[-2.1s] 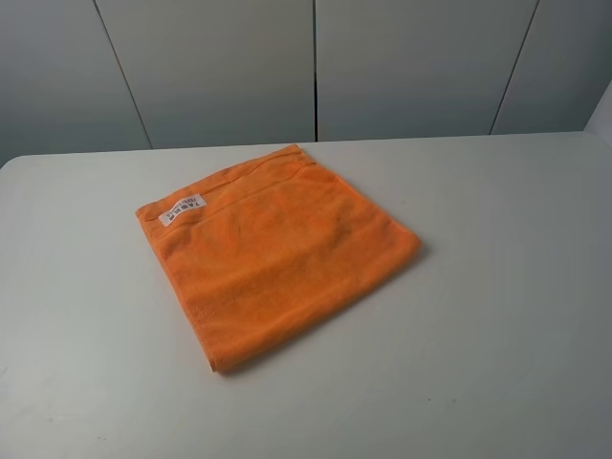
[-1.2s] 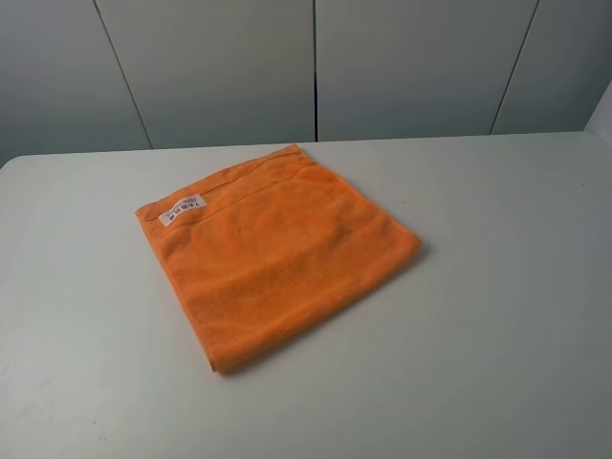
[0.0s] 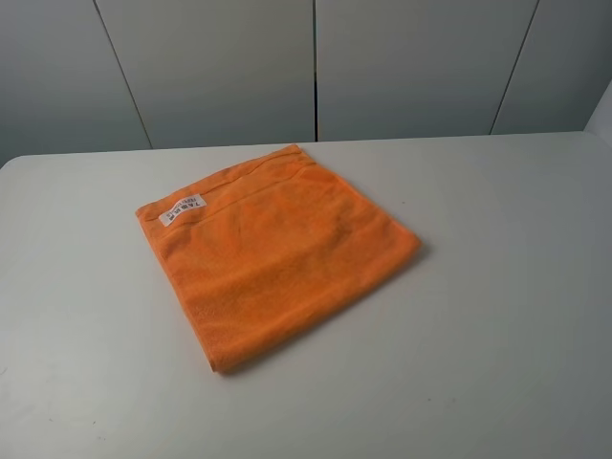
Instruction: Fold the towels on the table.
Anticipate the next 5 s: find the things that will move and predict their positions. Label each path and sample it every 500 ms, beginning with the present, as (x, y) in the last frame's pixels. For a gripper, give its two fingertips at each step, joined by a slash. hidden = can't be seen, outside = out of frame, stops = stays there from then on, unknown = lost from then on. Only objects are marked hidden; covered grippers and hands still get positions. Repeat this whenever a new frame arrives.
left gripper: outside outside outside outside outside (145, 328)/(155, 277) (184, 345)/(186, 296) (206, 363)/(202, 316) (229, 382)/(218, 336) (239, 390)/(223, 344) (244, 394)/(225, 349)
right gripper: outside outside outside outside outside (430, 276)/(424, 224) (432, 274)/(426, 224) (427, 279)/(421, 229) (422, 284)/(415, 235) (427, 285)/(417, 237) (431, 284)/(419, 238)

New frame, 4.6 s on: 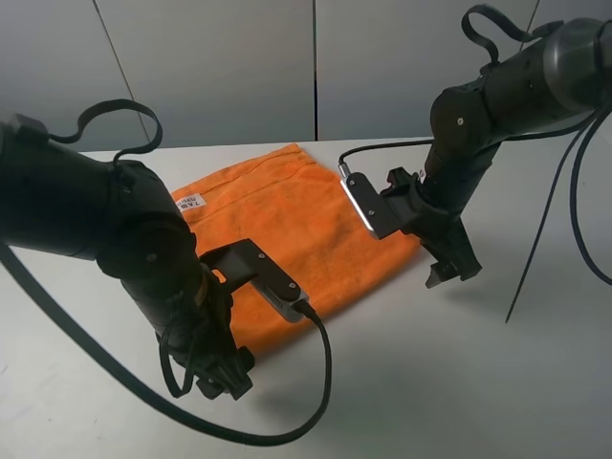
orange towel: (272, 251) (272, 251) (272, 251) (272, 251) (274, 251) (275, 251) (277, 249) (276, 251) (274, 256) (270, 248) (262, 229)
left gripper: (242, 392)/(225, 346) (245, 394)/(225, 349) (247, 396)/(226, 353) (238, 382)/(224, 355) (226, 363)/(222, 357) (212, 359)/(209, 352) (185, 347)/(185, 340) (165, 334)/(166, 326) (159, 326)/(160, 319) (144, 305)/(145, 299) (115, 254)/(116, 247)
right gripper: (428, 286)/(418, 238) (432, 284)/(420, 238) (434, 286)/(421, 240) (423, 276)/(414, 245) (410, 262)/(406, 251) (411, 270)/(407, 258) (403, 288)/(400, 276) (389, 303)/(388, 291) (379, 309)/(379, 297) (379, 284)/(378, 272) (372, 227)/(371, 217)

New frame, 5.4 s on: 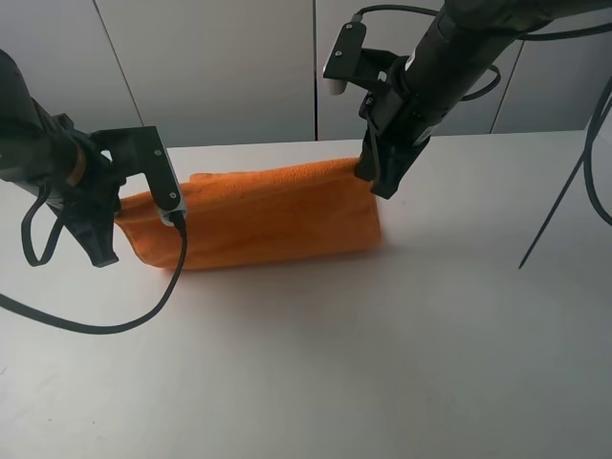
orange towel: (256, 216) (250, 203) (254, 195) (263, 194) (265, 197) (266, 200) (266, 199) (271, 200) stops
left gripper: (116, 213)/(116, 206) (116, 181)/(116, 174) (131, 162)/(131, 156) (156, 158)/(156, 152) (168, 167)/(168, 160) (172, 172)/(172, 166) (172, 169)/(173, 160) (164, 195)/(170, 168) (164, 182)/(164, 157) (167, 188)/(149, 173) (170, 194)/(133, 189)
right gripper: (361, 177)/(361, 167) (355, 166)/(355, 156) (357, 159)/(357, 150) (361, 158)/(361, 149) (357, 165)/(357, 157) (357, 170)/(357, 161) (356, 180)/(357, 167) (355, 191)/(362, 157) (354, 168)/(366, 142) (352, 160)/(380, 144) (350, 152)/(394, 146)

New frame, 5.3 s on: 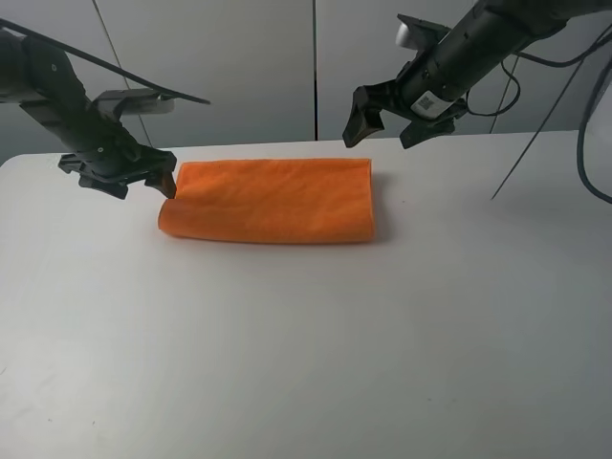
orange towel: (271, 202) (271, 202) (271, 202) (271, 202) (271, 202) (269, 200) (268, 199) (266, 199) (262, 204) (249, 198) (221, 194)
left gripper: (172, 198)/(123, 199) (176, 213)/(128, 212) (177, 224)/(131, 223) (177, 224)/(131, 223) (177, 224)/(131, 223) (176, 224)/(130, 223) (176, 224)/(129, 223) (175, 224)/(129, 223) (173, 228)/(126, 228) (170, 234)/(124, 233) (170, 234)/(123, 232)
right gripper: (348, 146)/(404, 147) (340, 167)/(392, 171) (346, 161)/(392, 179) (351, 161)/(392, 188) (343, 172)/(388, 196) (324, 176)/(371, 197) (304, 179)/(353, 198) (311, 193)/(337, 195) (318, 205)/(331, 201) (291, 171)/(301, 170) (224, 160)/(236, 160)

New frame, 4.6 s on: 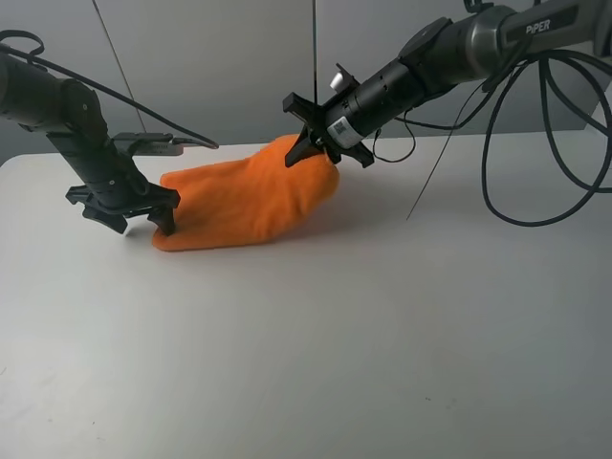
orange towel: (248, 197) (219, 195) (209, 200) stops
left gripper: (170, 234)/(123, 233) (169, 234)/(123, 232) (167, 234)/(120, 231) (166, 235)/(119, 230) (164, 230)/(116, 224) (154, 204)/(103, 197) (137, 178)/(83, 173) (88, 153)/(25, 160) (71, 192)/(9, 208) (83, 195)/(24, 212) (55, 125)/(0, 143)
right gripper: (287, 165)/(297, 165) (221, 162)/(232, 162) (198, 176)/(210, 176) (195, 192)/(206, 190) (194, 185)/(206, 184) (196, 185)/(208, 184) (198, 186)/(210, 185) (201, 188)/(213, 187) (203, 189)/(214, 187) (183, 191)/(222, 191) (133, 186)/(191, 186)

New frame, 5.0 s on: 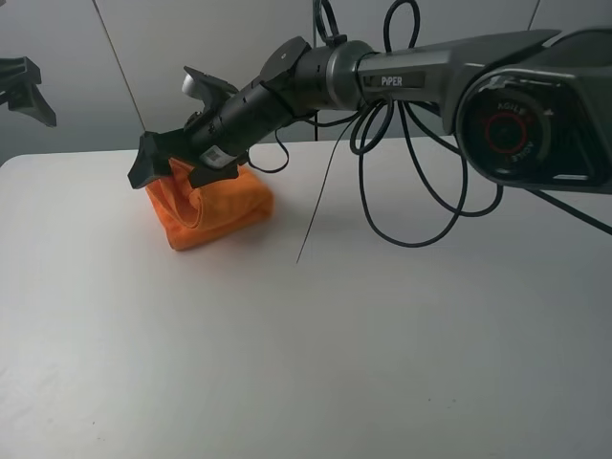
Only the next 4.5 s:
left gripper: (55, 125)/(0, 143) (95, 121)/(43, 138) (136, 118)/(86, 133) (176, 114)/(128, 128) (165, 132)/(114, 144) (97, 116)/(34, 127) outside outside outside outside
right gripper: (133, 186)/(191, 186) (196, 187)/(251, 186) (260, 188)/(311, 186) (324, 189)/(371, 186) (334, 171)/(387, 165) (382, 143)/(448, 135) (507, 99)/(610, 110) outside outside outside

